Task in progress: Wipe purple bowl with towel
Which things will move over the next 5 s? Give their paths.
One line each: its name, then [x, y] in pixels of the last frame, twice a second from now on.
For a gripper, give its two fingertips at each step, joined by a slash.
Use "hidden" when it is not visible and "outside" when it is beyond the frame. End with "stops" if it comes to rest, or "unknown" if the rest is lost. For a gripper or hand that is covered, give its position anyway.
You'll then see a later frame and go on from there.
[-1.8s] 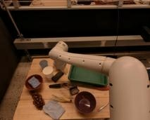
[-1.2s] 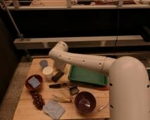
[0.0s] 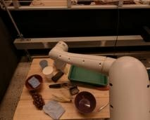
gray towel: [54, 109] [54, 109] [54, 109] [54, 109] [54, 109] [54, 109] [54, 109] [54, 109] [58, 109] [57, 109] [58, 108]
robot's right gripper: [65, 73]/[54, 68] [65, 73]/[54, 68] [65, 73]/[54, 67] [65, 80]/[52, 76] [64, 95]/[49, 93] [64, 105]/[48, 104] [60, 105]/[44, 106] [49, 108]/[34, 111] [54, 109]/[39, 111] [52, 110]/[44, 112] [51, 110]/[47, 110]

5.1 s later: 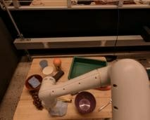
gray towel: [58, 108] [57, 101] [66, 91] [76, 96] [80, 100] [82, 101] [85, 104] [86, 106] [88, 105] [86, 102] [84, 103]
robot's right gripper: [51, 109]/[47, 109] [53, 97]/[49, 97] [62, 86]/[58, 85] [73, 89]/[69, 88] [76, 94]/[72, 93] [78, 94]/[74, 93] [83, 98]/[79, 97] [84, 103]/[80, 102] [87, 101]/[83, 100] [83, 97]/[80, 95] [79, 98]/[76, 97]

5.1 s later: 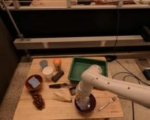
gray towel: [83, 104] [84, 107] [88, 107] [90, 105] [90, 100] [84, 98] [84, 102] [84, 105] [85, 107] [87, 106] [86, 102]
robot's right gripper: [79, 99]/[75, 98] [81, 105]/[77, 103] [87, 105]/[83, 103] [90, 100]/[86, 99] [88, 94]/[85, 92] [80, 92]/[77, 90] [74, 95]/[71, 94] [75, 102]/[71, 101] [83, 105]/[79, 104] [87, 102]/[83, 101] [85, 96]/[81, 94]

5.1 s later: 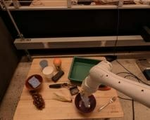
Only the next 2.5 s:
gray towel: [86, 101] [80, 99] [77, 104] [82, 107] [88, 106] [90, 100]
robot's right gripper: [84, 95]/[80, 93] [77, 94]/[73, 93] [73, 98]/[69, 98] [79, 102]/[75, 101] [88, 101]/[84, 99] [90, 95]/[86, 93]

